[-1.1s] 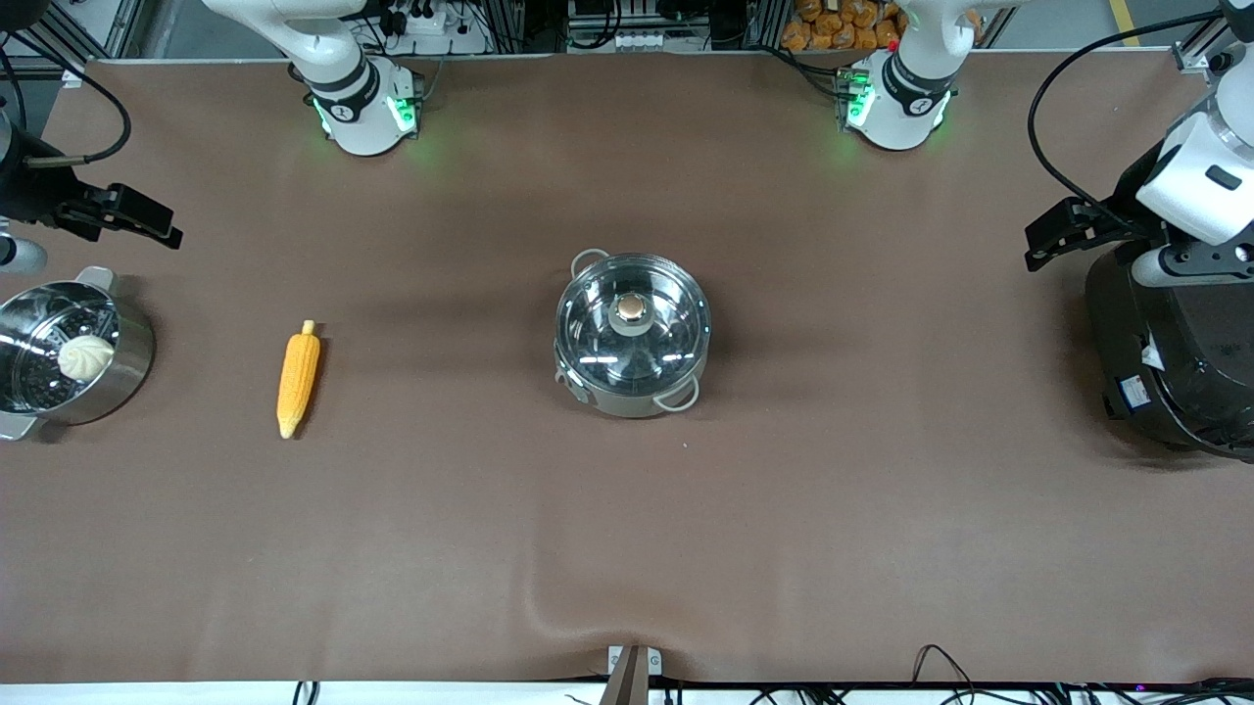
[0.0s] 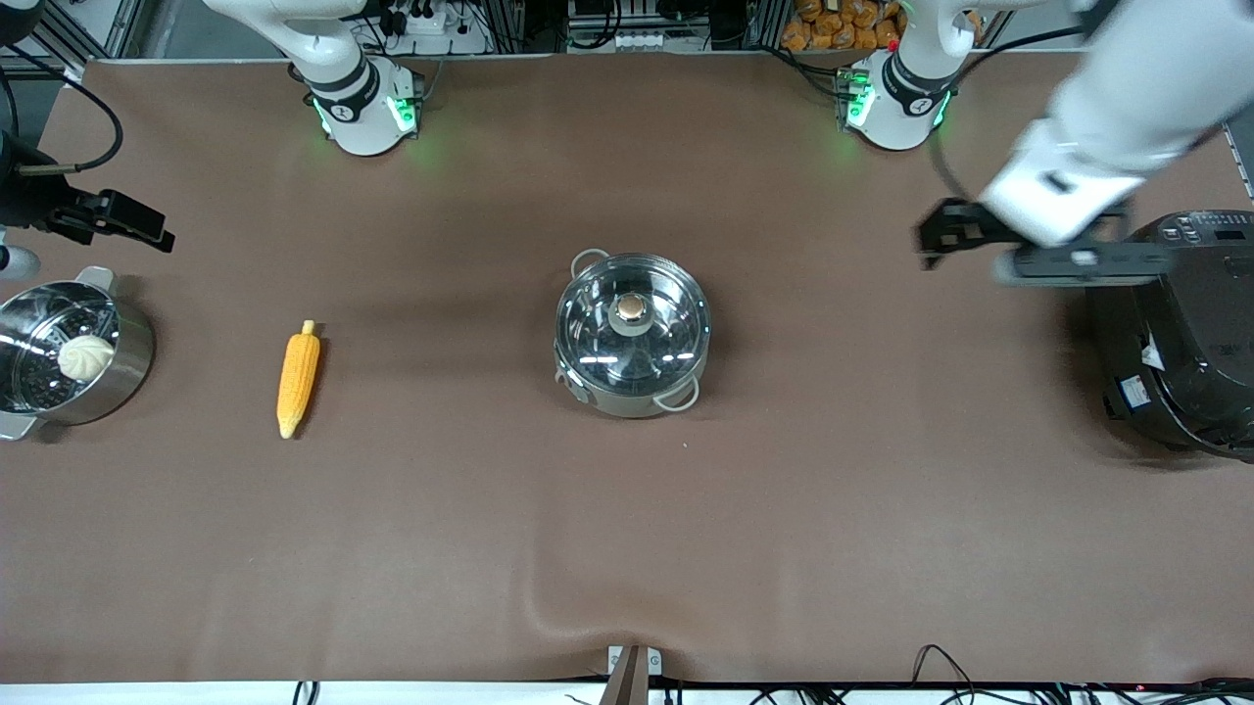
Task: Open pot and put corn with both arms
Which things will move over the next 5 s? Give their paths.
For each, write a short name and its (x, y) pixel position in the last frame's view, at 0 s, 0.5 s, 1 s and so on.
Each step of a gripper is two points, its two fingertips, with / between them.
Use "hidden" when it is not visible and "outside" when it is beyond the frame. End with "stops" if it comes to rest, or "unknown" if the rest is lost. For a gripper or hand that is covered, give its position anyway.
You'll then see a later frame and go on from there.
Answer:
yellow corn cob: (298, 380) (298, 380) (298, 380) (298, 380) (298, 380) (298, 380) (298, 380) (292, 382) (286, 387) (325, 386) (422, 365)
glass pot lid with knob: (633, 323) (633, 323) (633, 323) (633, 323) (633, 323) (633, 323) (634, 322) (677, 316) (795, 319) (912, 352) (949, 364)
robot's left gripper: (926, 263)/(1007, 261) (714, 285)/(781, 270) (627, 318)/(682, 291) (614, 323)/(666, 296) (610, 319)/(660, 293) (615, 319)/(657, 297) (620, 318)/(647, 304) (648, 310)/(677, 294) (787, 307)/(823, 291) (914, 348)/(952, 338) (944, 358)/(978, 351)
robot's right gripper: (96, 238)/(169, 244) (130, 289)/(198, 296) (177, 367)/(236, 371) (239, 391)/(291, 392) (261, 392)/(311, 388) (272, 385)/(321, 381) (278, 375)/(325, 371) (288, 375)/(314, 373) (269, 377)/(288, 376) (317, 377)/(338, 378) (438, 343)/(460, 345)

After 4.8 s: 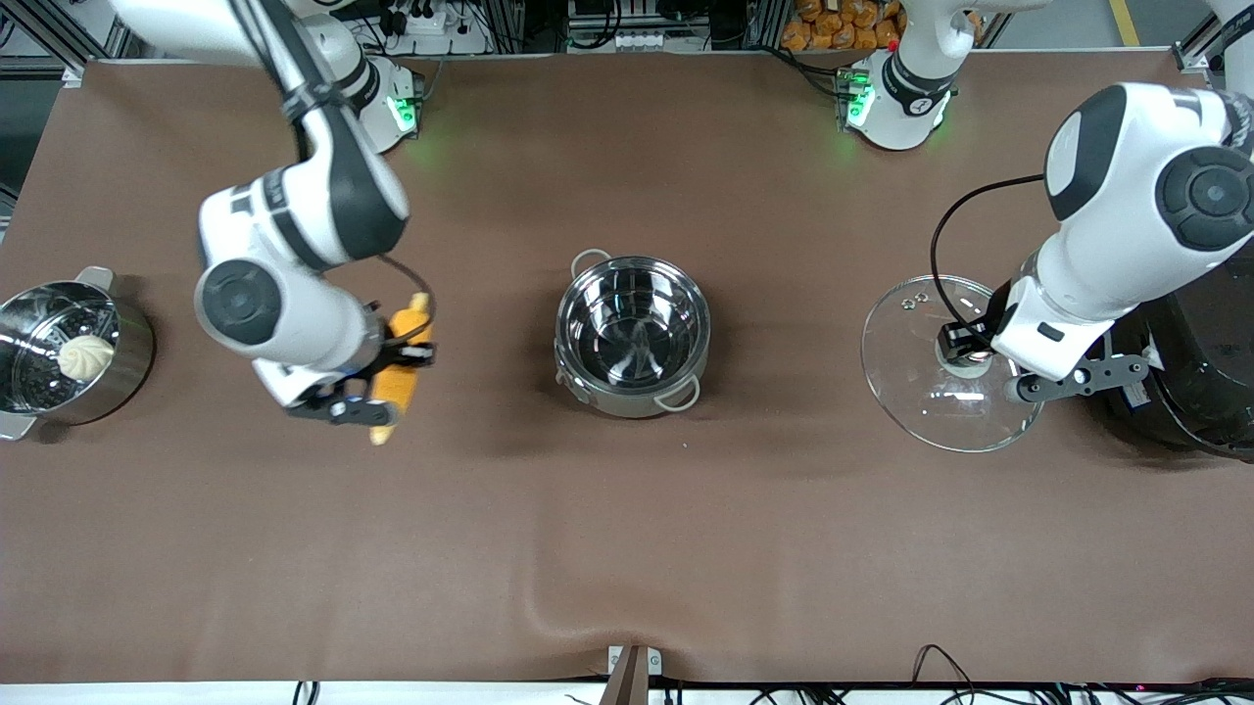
yellow corn cob: (400, 368) (474, 357) (547, 347) (621, 336) stops
glass pot lid with knob: (954, 364) (939, 365) (924, 366) (908, 366) stops
robot's left gripper: (951, 355)/(987, 347) (925, 363)/(956, 356) (908, 354)/(935, 347) (907, 359)/(934, 352) (920, 374)/(973, 360) (991, 350)/(1058, 333) (1042, 315)/(1119, 306) (1064, 282)/(1147, 273) (1061, 262)/(1144, 254) (1057, 253)/(1140, 246) (1061, 249)/(1145, 242)
robot's right gripper: (400, 356)/(423, 359) (512, 313)/(534, 315) (590, 307)/(611, 310) (620, 313)/(640, 317) (609, 314)/(647, 322) (597, 320)/(652, 334) (402, 293)/(467, 317) (139, 252)/(213, 261) (62, 257)/(136, 259) (86, 242)/(157, 242) (100, 242)/(169, 245)

